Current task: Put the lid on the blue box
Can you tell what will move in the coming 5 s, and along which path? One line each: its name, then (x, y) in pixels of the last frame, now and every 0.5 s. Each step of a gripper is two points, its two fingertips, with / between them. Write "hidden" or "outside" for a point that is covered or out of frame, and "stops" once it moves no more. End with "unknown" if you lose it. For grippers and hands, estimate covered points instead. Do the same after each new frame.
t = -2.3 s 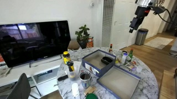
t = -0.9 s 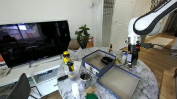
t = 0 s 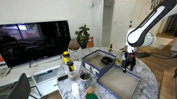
blue box lid: (119, 82) (119, 82) (119, 82) (122, 83) (124, 83) stops
gripper: (131, 71)/(125, 73) (133, 78)/(124, 77) (137, 82)/(127, 80) (137, 84)/(127, 81) (143, 88)/(133, 87) (146, 89)/(135, 88) (138, 81)/(128, 79) (128, 72)/(119, 69) (123, 69)/(114, 66) (121, 71)/(113, 67) (120, 72)/(114, 69)

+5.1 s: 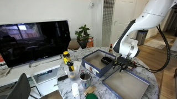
blue box lid: (126, 84) (128, 83) (130, 83) (133, 83) (136, 82) (126, 74) (117, 67) (112, 57) (107, 48) (103, 40) (101, 40)
gripper: (120, 72)/(114, 69) (117, 71)/(116, 71) (117, 71)/(116, 71) (121, 71)/(120, 70) (122, 64)/(122, 64) (119, 58)/(118, 58) (112, 50)/(112, 50) (110, 34)/(110, 33) (110, 30)/(110, 30) (108, 23)/(108, 23) (109, 26)/(109, 25)

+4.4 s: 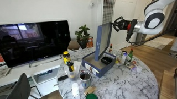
blue box lid: (103, 41) (101, 40) (101, 42) (100, 43) (97, 43) (94, 44) (92, 44) stops
gripper: (109, 24)/(109, 23) (109, 25)/(109, 24) (108, 30)/(108, 30) (107, 30)/(107, 30) (103, 33)/(103, 33) (98, 33)/(99, 33) (100, 33)/(100, 33) (100, 34)/(100, 34) (100, 35)/(100, 34) (101, 34)/(101, 34) (101, 34)/(101, 33)

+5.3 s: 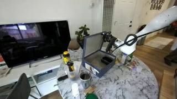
blue box lid: (93, 45) (93, 44) (92, 44) (92, 45) (93, 46) (94, 48) (96, 50) (97, 51) (98, 52) (98, 54) (98, 55)
blue shoe box: (99, 63) (99, 63) (99, 63) (99, 63) (99, 63) (100, 63) (101, 64) (102, 64) stops
gripper: (101, 34)/(101, 34) (101, 33)/(102, 33) (101, 34)/(101, 33) (101, 35)/(101, 35) (103, 37)/(103, 37) (106, 40)/(106, 40) (107, 42)/(107, 42) (109, 43)/(109, 43) (110, 45)/(110, 45) (113, 48)/(113, 48) (115, 50)/(115, 50)

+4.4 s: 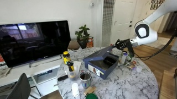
blue box lid: (98, 54) (98, 55) (99, 56) (99, 56) (99, 56) (99, 56) (99, 56) (99, 56) (99, 57) (101, 58) (103, 58)
gripper: (113, 48)/(112, 48) (115, 50)/(114, 50) (119, 54)/(117, 52) (122, 55)/(116, 50) (112, 50)/(106, 46) (105, 49)/(100, 47) (100, 51)/(95, 52) (97, 52)/(93, 53) (101, 52)/(96, 54) (103, 53)/(98, 55) (105, 54)/(100, 55)

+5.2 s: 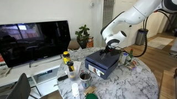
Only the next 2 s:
gripper: (106, 54)/(100, 55) (105, 52)/(100, 53) (109, 52)/(103, 53) (109, 49)/(102, 49) (112, 48)/(105, 47)

